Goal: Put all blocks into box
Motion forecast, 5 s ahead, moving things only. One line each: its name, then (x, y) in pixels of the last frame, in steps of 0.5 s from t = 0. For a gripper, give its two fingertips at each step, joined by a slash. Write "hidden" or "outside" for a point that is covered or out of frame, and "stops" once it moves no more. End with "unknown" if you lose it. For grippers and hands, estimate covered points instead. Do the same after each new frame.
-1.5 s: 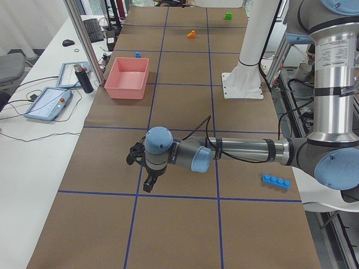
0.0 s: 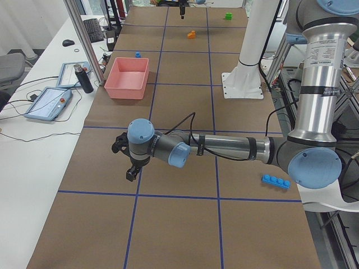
orange block: (191, 35) (191, 35) (191, 35) (188, 35) (176, 34) (163, 33) (153, 40) (143, 54) (134, 68) (130, 74) (130, 74)
robot's left gripper: (134, 178)/(145, 162) (134, 177)/(146, 161) (134, 177)/(146, 161) (134, 177)/(146, 161) (134, 177)/(146, 161) (134, 176)/(146, 161) (134, 176)/(146, 161) (134, 177)/(146, 161) (134, 177)/(146, 161) (134, 169)/(145, 153) (150, 153)/(155, 137)
robot's right gripper: (184, 20)/(183, 16) (189, 31)/(188, 26) (193, 36)/(192, 30) (194, 36)/(193, 34) (188, 35)/(188, 33) (169, 33)/(169, 31) (143, 38)/(144, 36) (127, 49)/(129, 46) (128, 61)/(130, 58) (125, 60)/(130, 53) (128, 46)/(132, 39)

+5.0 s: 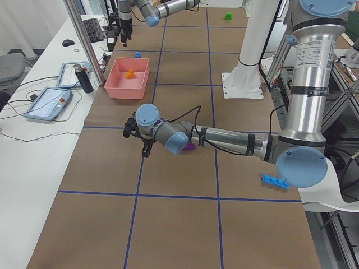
purple block: (187, 147) (186, 147) (186, 147) (185, 145) (175, 130) (155, 100) (135, 71) (125, 70) (128, 83) (128, 86) (128, 86)
robot's left gripper: (152, 151)/(156, 135) (179, 147)/(178, 133) (190, 149)/(188, 137) (192, 150)/(191, 142) (189, 141)/(189, 136) (165, 105)/(165, 101) (141, 74)/(141, 70) (131, 75)/(131, 71) (130, 78)/(131, 69) stops
robot's right gripper: (128, 44)/(132, 37) (140, 33)/(142, 27) (144, 30)/(146, 24) (144, 30)/(145, 24) (144, 31)/(145, 25) (143, 35)/(144, 30) (144, 41)/(145, 35) (141, 44)/(143, 38) (137, 50)/(141, 44) (136, 60)/(141, 54) (136, 60)/(140, 57)

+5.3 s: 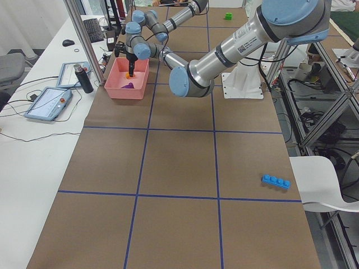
small blue block: hidden hidden (127, 55) (130, 65) (132, 76) (134, 82) stops
robot's left gripper: (131, 78)/(133, 68) (131, 92)/(136, 82) (130, 112)/(138, 102) (143, 134)/(150, 123) (166, 156)/(171, 143) (200, 182)/(205, 166) (226, 181)/(228, 165) (245, 190)/(249, 174) (255, 186)/(258, 171) (265, 184)/(269, 170) (268, 185)/(271, 172)
robot's right gripper: (133, 55)/(135, 53) (126, 43)/(128, 41) (126, 57)/(128, 55) (129, 66)/(134, 61) (133, 57)/(139, 50) (136, 52)/(141, 45) (140, 52)/(144, 45) (141, 53)/(145, 46) (142, 54)/(146, 47) stops

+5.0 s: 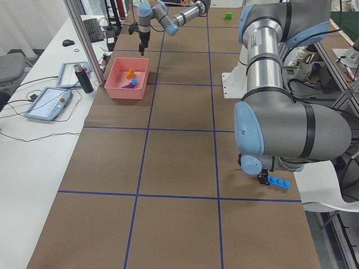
long blue block: (276, 182) (276, 182) (276, 182) (276, 182) (276, 180) (276, 178) (271, 171) (251, 150) (229, 129) (197, 96) (166, 70)
robot's left gripper: (268, 185)/(271, 172) (268, 186)/(272, 173) (268, 186)/(272, 173) (269, 186)/(272, 174) (269, 186)/(273, 174) (270, 183)/(272, 178) (270, 173)/(272, 167) (252, 151)/(253, 146) (217, 124)/(217, 118) (189, 91)/(190, 86) (166, 71)/(166, 67)
robot's right gripper: (144, 56)/(148, 49) (144, 56)/(148, 49) (144, 57)/(148, 49) (144, 57)/(148, 49) (144, 57)/(148, 49) (144, 57)/(148, 50) (143, 55)/(147, 48) (141, 48)/(145, 41) (146, 36)/(148, 30) (156, 25)/(157, 19) (165, 19)/(165, 13)

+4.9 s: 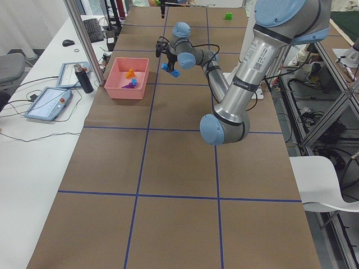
long blue block: (171, 70) (148, 68) (132, 70) (127, 80) hidden hidden hidden hidden hidden hidden hidden
robot's left gripper: (170, 73)/(171, 69) (147, 65)/(147, 61) (128, 71)/(128, 67) (124, 76)/(124, 72) (128, 79)/(130, 70) (132, 83)/(135, 73) (130, 96)/(135, 85) (124, 109)/(133, 98) stops
robot's right gripper: (164, 19)/(163, 14) (171, 15)/(170, 10) (176, 14)/(175, 9) (181, 13)/(180, 8) (190, 11)/(189, 6) (205, 9)/(204, 4) (216, 11)/(216, 7) (224, 13)/(224, 9) (227, 14)/(227, 10) (228, 15)/(228, 12) (230, 16)/(230, 13)

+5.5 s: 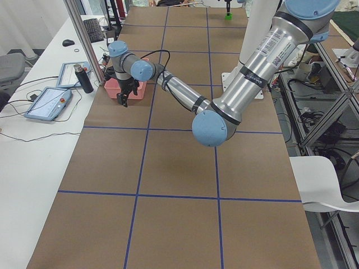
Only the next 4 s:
green block: (228, 16) (218, 15) (207, 15) (193, 13) (169, 11) (147, 10) (136, 32) (126, 54) (122, 74)
robot's left gripper: (126, 107)/(136, 96) (126, 107)/(136, 96) (130, 111)/(140, 100) (132, 113)/(141, 102) (131, 115)/(140, 104) (128, 129)/(137, 117) (124, 157)/(135, 142) (126, 161)/(136, 146) (126, 161)/(137, 145)
robot's right gripper: (230, 16)/(230, 14) (225, 16)/(225, 15) (213, 16)/(213, 15) (187, 11)/(187, 10) (159, 4)/(159, 2) (142, 13)/(143, 12) (131, 32)/(133, 30) (124, 52)/(125, 50) (122, 63)/(127, 58)

